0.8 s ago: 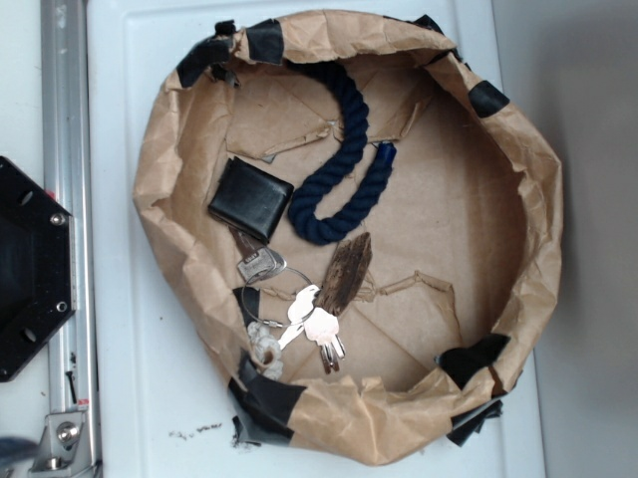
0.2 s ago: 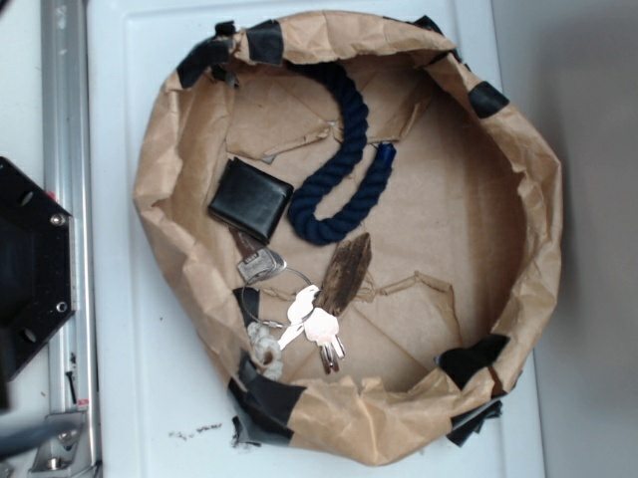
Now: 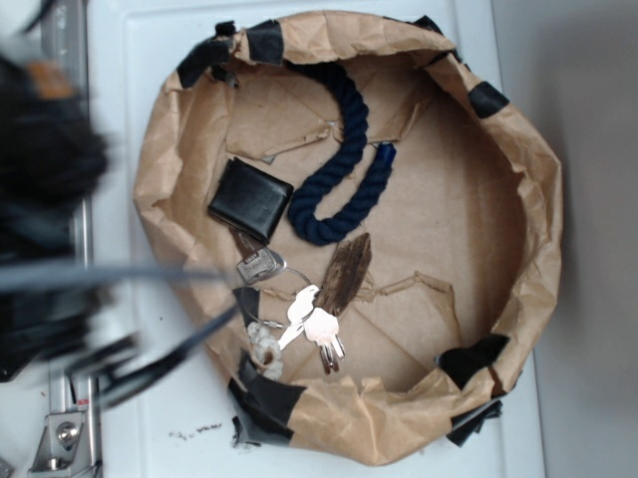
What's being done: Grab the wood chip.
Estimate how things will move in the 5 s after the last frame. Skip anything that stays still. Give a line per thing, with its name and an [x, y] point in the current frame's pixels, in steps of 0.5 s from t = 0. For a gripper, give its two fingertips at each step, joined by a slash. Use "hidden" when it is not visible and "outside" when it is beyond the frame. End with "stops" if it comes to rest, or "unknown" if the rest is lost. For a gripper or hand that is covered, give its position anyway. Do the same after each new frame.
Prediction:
keys on wire ring: [293, 302] [293, 302] [293, 302] [290, 307] [291, 319] [297, 327] [297, 327] [297, 327] [297, 327] [293, 319] [291, 315]
black robot gripper: [25, 294]/[88, 341] [238, 231]/[304, 277] [287, 274]/[348, 314] [294, 298]/[337, 333] [301, 295]/[326, 326] [301, 264]/[336, 307] [290, 278]/[345, 323] [313, 288]/[363, 336] [319, 292]/[365, 338] [321, 294]/[352, 325] [329, 283]/[350, 305]

